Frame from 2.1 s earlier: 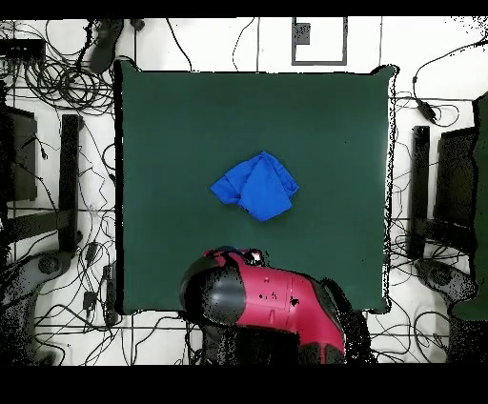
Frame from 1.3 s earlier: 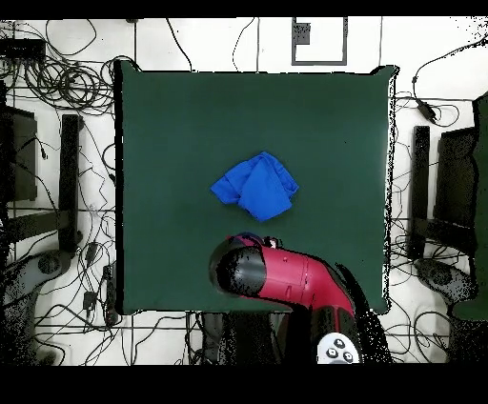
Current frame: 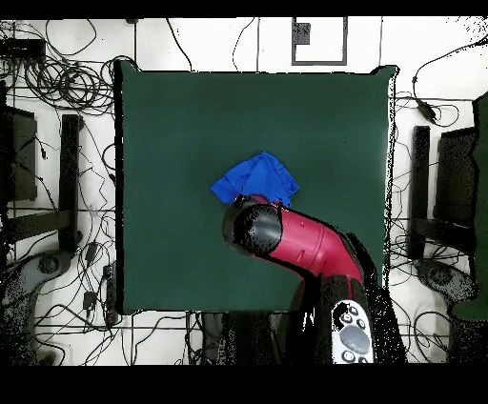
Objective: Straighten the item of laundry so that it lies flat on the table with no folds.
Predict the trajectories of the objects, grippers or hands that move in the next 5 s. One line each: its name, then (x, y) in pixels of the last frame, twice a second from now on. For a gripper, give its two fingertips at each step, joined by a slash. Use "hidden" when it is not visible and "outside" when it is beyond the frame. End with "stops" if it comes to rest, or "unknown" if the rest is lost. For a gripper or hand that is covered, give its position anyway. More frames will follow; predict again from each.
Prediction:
gripper: (255, 200)/(271, 203) (259, 182)/(274, 186) (261, 176)/(276, 181) (262, 175)/(276, 179) (262, 173)/(277, 178) (262, 172)/(277, 176) (265, 173)/(279, 177) (272, 174)/(286, 179) (277, 174)/(291, 179) (276, 173)/(290, 178) (275, 171)/(288, 176)

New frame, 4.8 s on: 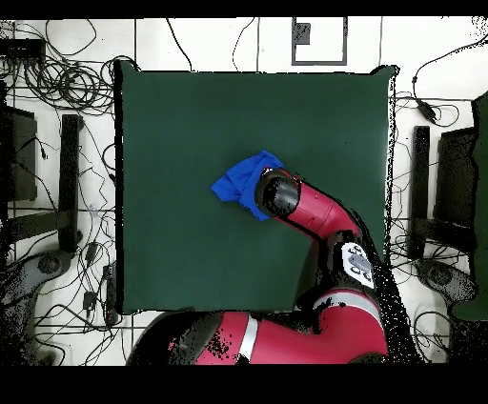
gripper: (276, 172)/(289, 177) (274, 170)/(287, 175) (270, 170)/(284, 174) (270, 169)/(283, 174) (269, 169)/(283, 174) (276, 172)/(276, 172) (275, 172)/(275, 172) (273, 168)/(273, 168) (271, 159)/(271, 159) (269, 151)/(277, 154) (265, 153)/(280, 157)

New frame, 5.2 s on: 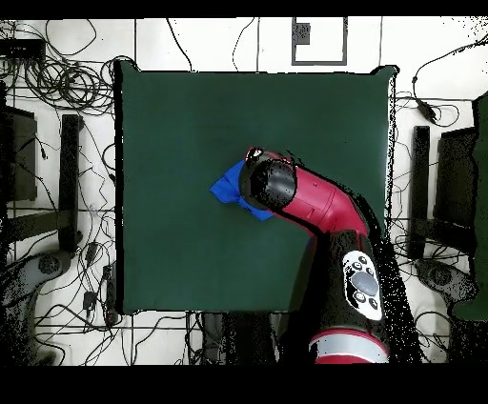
gripper: (265, 153)/(281, 157) (265, 152)/(280, 156) (264, 151)/(279, 156) (263, 157)/(277, 161) (261, 163)/(275, 167) (261, 162)/(275, 166) (263, 157)/(277, 161) (269, 147)/(284, 151) (269, 146)/(283, 150) (270, 153)/(284, 157) (273, 153)/(287, 157)

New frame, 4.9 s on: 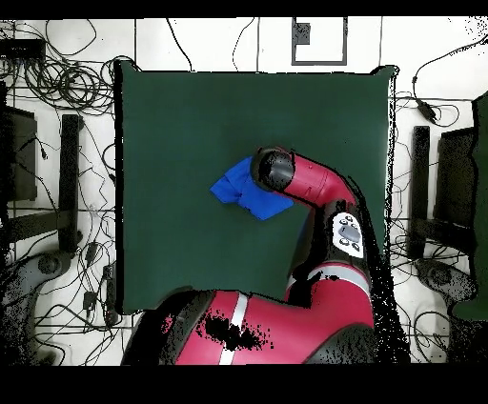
gripper: (272, 153)/(286, 157) (273, 153)/(287, 156) (269, 152)/(282, 155) (263, 150)/(277, 154) (262, 153)/(276, 158) (250, 162)/(263, 169) (255, 164)/(267, 173) (258, 173)/(269, 182) (260, 169)/(270, 179) (264, 166)/(272, 178) (271, 164)/(278, 176)

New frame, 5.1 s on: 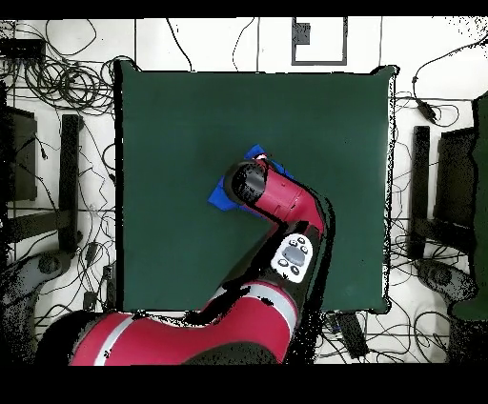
gripper: (273, 163)/(281, 176) (285, 168)/(285, 168) (289, 169)/(289, 169) (289, 164)/(296, 176) (290, 162)/(297, 175) (288, 160)/(296, 173) (284, 160)/(291, 173) (291, 165)/(299, 177) (291, 166)/(299, 178) (286, 167)/(294, 179) (285, 167)/(293, 178)

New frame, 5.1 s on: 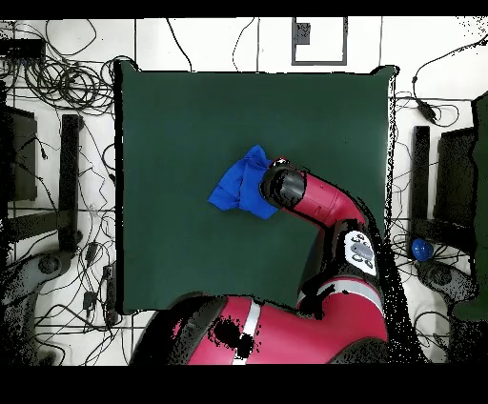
gripper: (285, 167)/(293, 178) (285, 167)/(293, 179) (285, 171)/(290, 178) (285, 174)/(285, 174) (282, 174)/(282, 174) (273, 173)/(273, 173) (270, 169)/(279, 179) stops

